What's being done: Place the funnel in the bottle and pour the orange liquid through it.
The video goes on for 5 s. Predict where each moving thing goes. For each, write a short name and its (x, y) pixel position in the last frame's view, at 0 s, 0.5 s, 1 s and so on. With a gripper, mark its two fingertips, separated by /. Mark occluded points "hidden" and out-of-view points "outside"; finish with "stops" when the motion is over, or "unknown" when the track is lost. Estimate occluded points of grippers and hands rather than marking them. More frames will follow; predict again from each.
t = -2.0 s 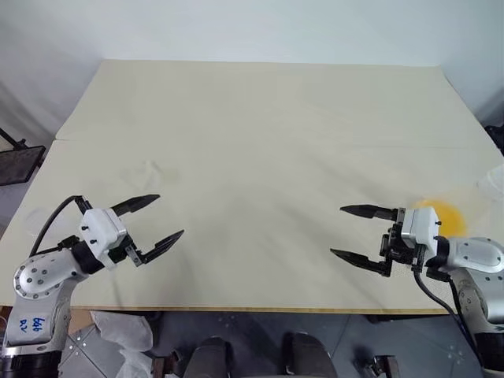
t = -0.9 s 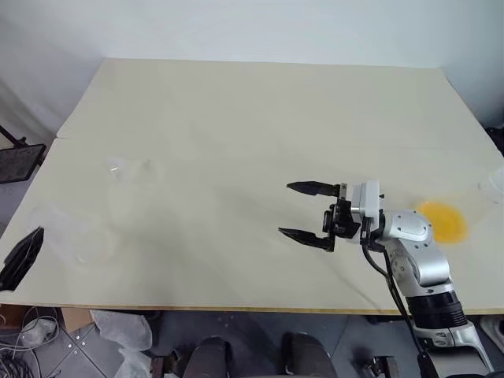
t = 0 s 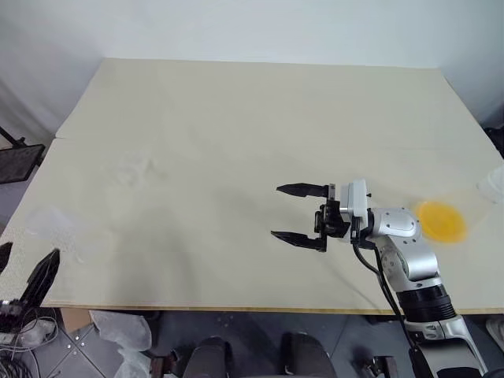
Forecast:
translucent plastic conical flask: (74, 236) (72, 236) (122, 198) (213, 181) (278, 189) (276, 187) (272, 184) stops
left gripper: (12, 242)/(58, 249) (38, 216)/(81, 220) (98, 174)/(128, 183) (210, 156)/(230, 175) (291, 163)/(300, 190) (274, 158)/(284, 191) (241, 152)/(253, 183) (142, 190)/(170, 208) (106, 201)/(142, 208) (124, 169)/(157, 171) (118, 161)/(153, 161)
right gripper: (276, 188)/(270, 232) (277, 190)/(269, 232) (304, 188)/(290, 228) (341, 195)/(318, 229) (367, 198)/(335, 230) (358, 196)/(327, 228) (341, 192)/(315, 226) (320, 189)/(299, 225) (310, 188)/(292, 226) (310, 188)/(293, 226) (312, 182)/(292, 221)

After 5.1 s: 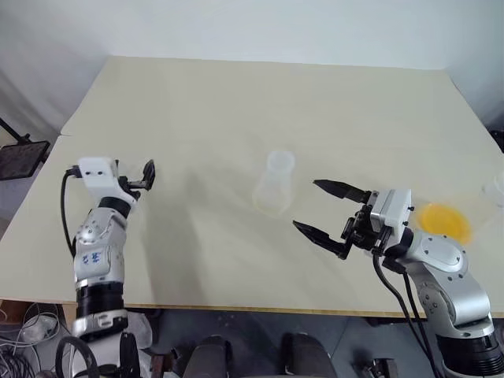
small clear funnel: (132, 170) (132, 170) (141, 167) (174, 113) (258, 137) (273, 137) (271, 139) (273, 147) (274, 147) (273, 149) (280, 152)
left gripper: (117, 160)/(152, 159) (126, 162)/(161, 161) (136, 165)/(150, 165) (171, 105)/(177, 106) (248, 131)/(255, 138) (263, 130)/(269, 139) (260, 132)/(265, 142) (266, 134)/(268, 156) (268, 126)/(268, 165) (249, 136)/(253, 171) (217, 159)/(225, 189)
right gripper: (313, 181)/(292, 220) (313, 181)/(292, 220) (313, 180)/(292, 218) (343, 183)/(315, 217) (364, 185)/(328, 214) (363, 188)/(326, 216) (362, 183)/(325, 211) (359, 182)/(323, 211) (361, 183)/(325, 211) (381, 185)/(341, 211) (448, 205)/(404, 220)

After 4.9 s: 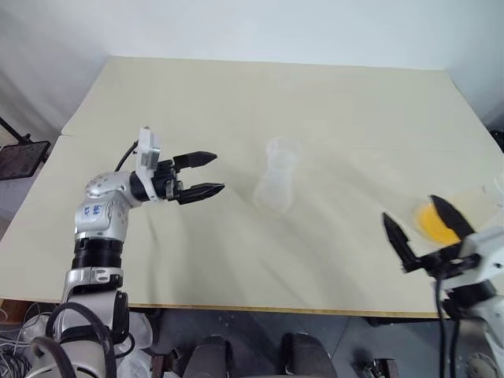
large clear bottle: (461, 205) (461, 205) (461, 205) (461, 205) (443, 195) (398, 170) (353, 146) (330, 124) (328, 109) (328, 102) (332, 93)
orange liquid: (441, 221) (441, 221) (441, 221) (440, 221) (439, 220) hidden hidden (326, 131) (328, 128) (324, 116) (328, 108)
left gripper: (217, 156)/(225, 185) (218, 170)/(226, 202) (223, 171)/(231, 205) (222, 171)/(231, 205) (222, 170)/(231, 205) (222, 171)/(233, 204) (222, 171)/(234, 204) (222, 168)/(236, 200) (224, 166)/(239, 198) (227, 168)/(242, 199) (228, 167)/(243, 198)
right gripper: (430, 195)/(383, 212) (502, 227)/(469, 235) (502, 188)/(479, 192) (502, 172)/(474, 176) (479, 160)/(448, 168) (415, 135)/(387, 153) (352, 110)/(327, 138) (310, 100)/(297, 135) (295, 99)/(293, 136) (289, 103)/(290, 139) (288, 99)/(290, 135)

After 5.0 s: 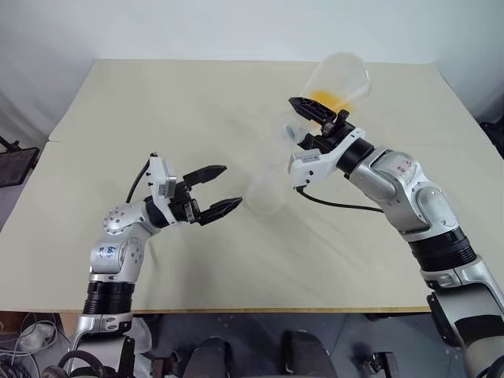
large clear bottle: (332, 93) (333, 91) (334, 86) (335, 82) (335, 80) (335, 78) (335, 77) (333, 75) (334, 75) (333, 75) (336, 82)
orange liquid: (328, 108) (330, 106) (328, 105) (323, 111) (297, 150) (271, 188) (265, 198) stops
right gripper: (288, 99)/(290, 135) (289, 99)/(290, 135) (288, 98)/(290, 133) (288, 95)/(290, 131) (287, 96)/(290, 131) (287, 96)/(290, 131) (287, 94)/(290, 129) (284, 94)/(288, 129) (285, 94)/(289, 128) (284, 95)/(288, 129) (297, 86)/(294, 123)

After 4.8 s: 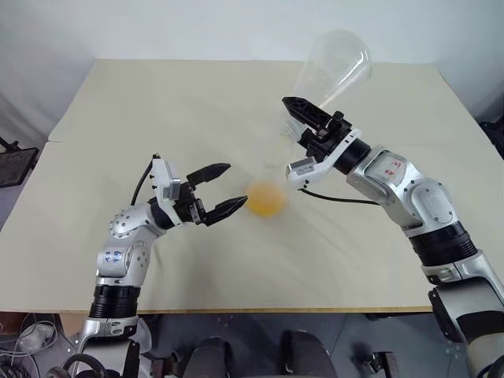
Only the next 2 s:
large clear bottle: (330, 78) (346, 88) (360, 137) (366, 169) (369, 171)
right gripper: (282, 98)/(287, 132) (320, 67)/(305, 108) (368, 103)/(341, 125) (393, 138)/(356, 148) (405, 126)/(371, 139)

